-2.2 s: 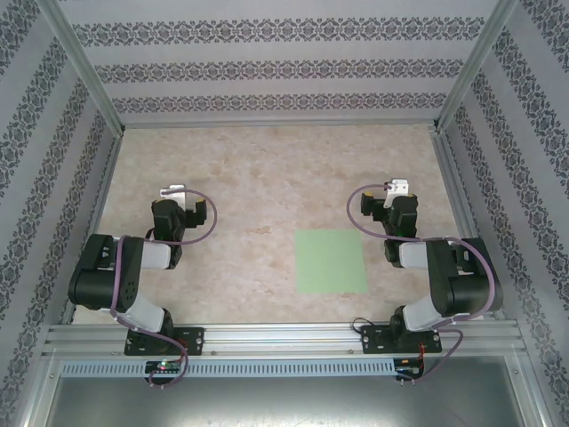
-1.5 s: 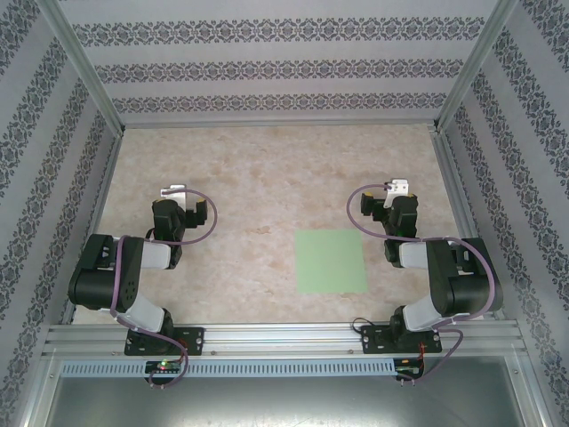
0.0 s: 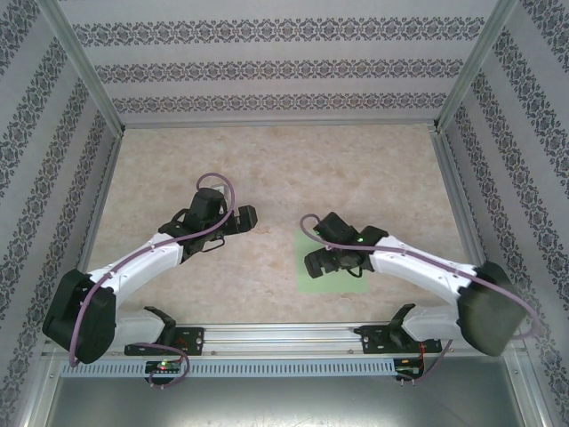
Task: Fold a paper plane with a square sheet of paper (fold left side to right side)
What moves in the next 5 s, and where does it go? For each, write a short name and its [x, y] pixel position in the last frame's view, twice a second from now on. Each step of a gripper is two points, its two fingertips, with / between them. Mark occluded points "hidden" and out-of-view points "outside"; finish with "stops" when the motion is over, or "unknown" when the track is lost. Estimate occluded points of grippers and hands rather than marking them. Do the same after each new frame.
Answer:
green square paper sheet: [330, 261] [316, 249] [304, 240] [302, 238] [299, 235] [300, 234] [299, 234] [305, 223] [309, 209] [306, 199] [304, 201]
robot's left gripper: [224, 219]/[252, 215] [222, 221]/[251, 216] [216, 222]/[245, 216] [241, 225]/[260, 220] [273, 244]/[289, 242] [272, 248]/[284, 246] [273, 247]/[284, 246] [261, 231]/[278, 228] [255, 205]/[270, 202] [271, 186]/[277, 192] [283, 191]/[284, 193]
robot's right gripper: [315, 265]/[344, 254] [306, 267]/[334, 257] [281, 244]/[308, 235] [297, 215]/[326, 211] [306, 219]/[333, 216] [303, 223]/[330, 219] [296, 234]/[318, 229] [302, 227]/[310, 227] [306, 205]/[311, 203] [307, 201]/[309, 196] [307, 202]/[309, 197]

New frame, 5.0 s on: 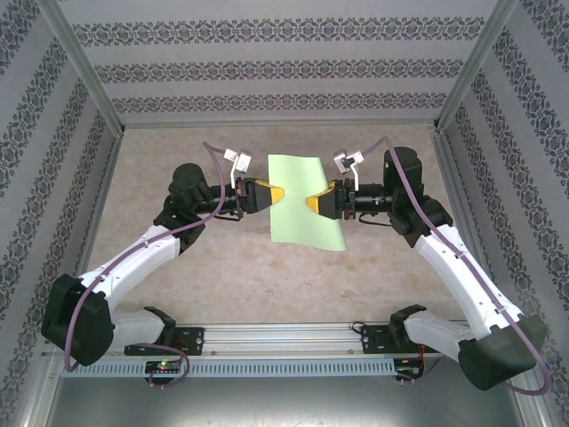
green square paper sheet: [304, 201] [303, 209] [294, 234] [289, 237] [283, 240] [291, 241] [293, 240] stops
robot's left gripper: [284, 191]/[284, 193] [280, 200]/[280, 200] [269, 225]/[269, 225] [259, 230]/[259, 230] [259, 232]/[263, 231] [278, 227]/[289, 223] [284, 228]/[290, 225] [285, 227]/[288, 226] [279, 226]/[286, 224] [271, 238]/[284, 235] [275, 239]/[290, 236]
robot's right gripper: [307, 202]/[309, 197] [319, 199]/[336, 191] [324, 211]/[337, 211] [312, 231]/[312, 231] [308, 242]/[308, 242] [307, 241]/[308, 242] [306, 225]/[315, 229] [293, 233]/[300, 237] [300, 234]/[300, 234] [311, 238]/[312, 238] [311, 237]/[311, 237]

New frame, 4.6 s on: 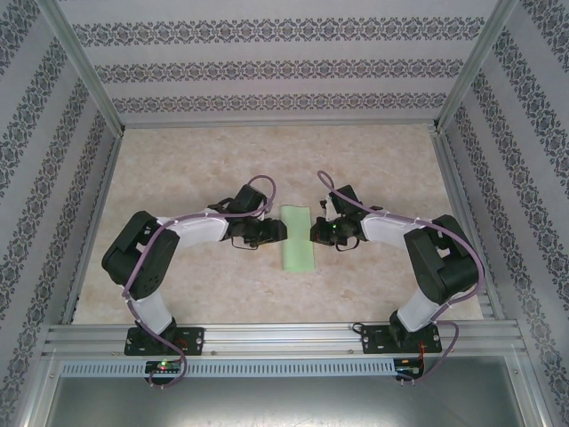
robot's right gripper: [312, 238]/[312, 238] [310, 237]/[311, 237] [307, 236]/[313, 237] [332, 220]/[348, 224] [335, 217]/[360, 225] stops

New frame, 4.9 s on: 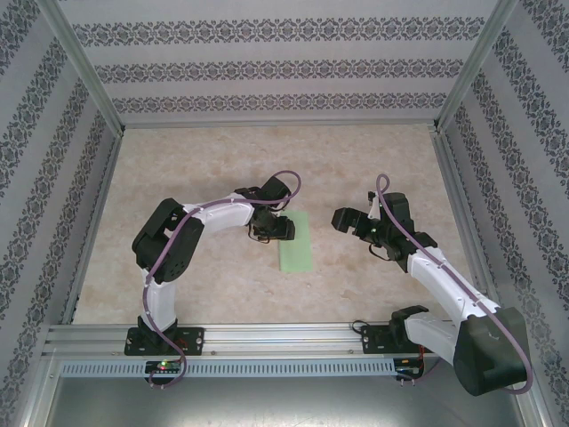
robot's left gripper: [276, 238]/[290, 239] [275, 238]/[290, 239] [275, 239]/[290, 239] [275, 238]/[290, 239] [275, 238]/[290, 239] [275, 239]/[290, 239] [275, 237]/[291, 238] [287, 228]/[296, 228] [288, 240]/[294, 240] [276, 241]/[281, 241] [283, 233]/[287, 233]
robot's right gripper: [336, 217]/[360, 226] [335, 219]/[357, 227] [323, 236]/[325, 237] [310, 241]/[310, 241] [310, 238]/[310, 239] [306, 243]/[306, 243] stops

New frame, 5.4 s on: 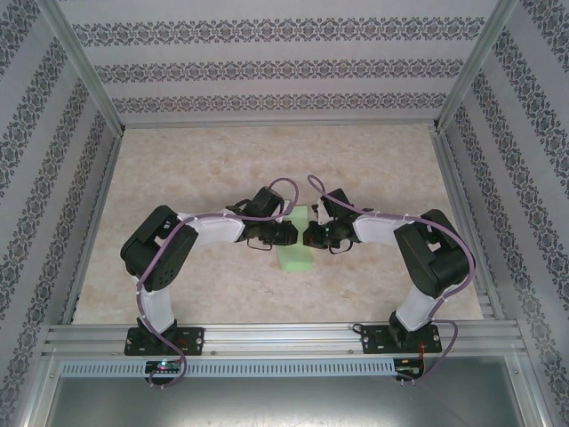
robot's left gripper: [292, 240]/[296, 240] [291, 243]/[295, 243] [291, 243]/[295, 243] [291, 243]/[296, 243] [291, 241]/[296, 242] [288, 250]/[290, 251] [282, 269]/[283, 270] [285, 260]/[286, 260] [286, 268]/[287, 268] [279, 276]/[280, 277] [289, 241]/[292, 241]
robot's right gripper: [305, 243]/[305, 243] [304, 243]/[305, 243] [299, 224]/[300, 224] stops

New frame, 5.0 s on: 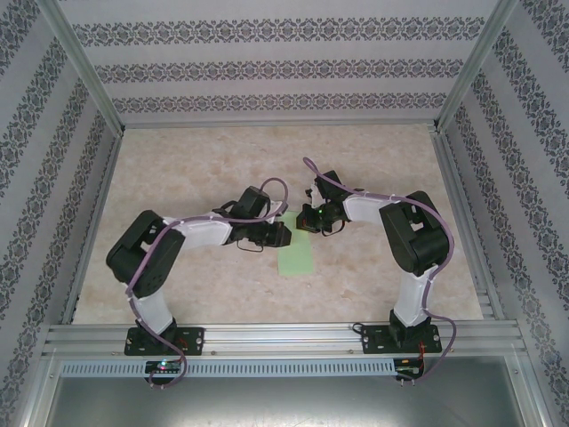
robot's left gripper: [289, 241]/[292, 241] [289, 247]/[291, 247] [290, 247]/[292, 247] [290, 247]/[292, 247] [291, 241]/[295, 242] [289, 239]/[292, 239] [276, 226]/[279, 225] [269, 214]/[273, 214] [281, 223]/[284, 223] [280, 217]/[283, 217] [272, 204]/[275, 204]
robot's right gripper: [299, 228]/[299, 228] [299, 227]/[299, 227] [307, 224]/[308, 224] [310, 262]/[311, 262] stops

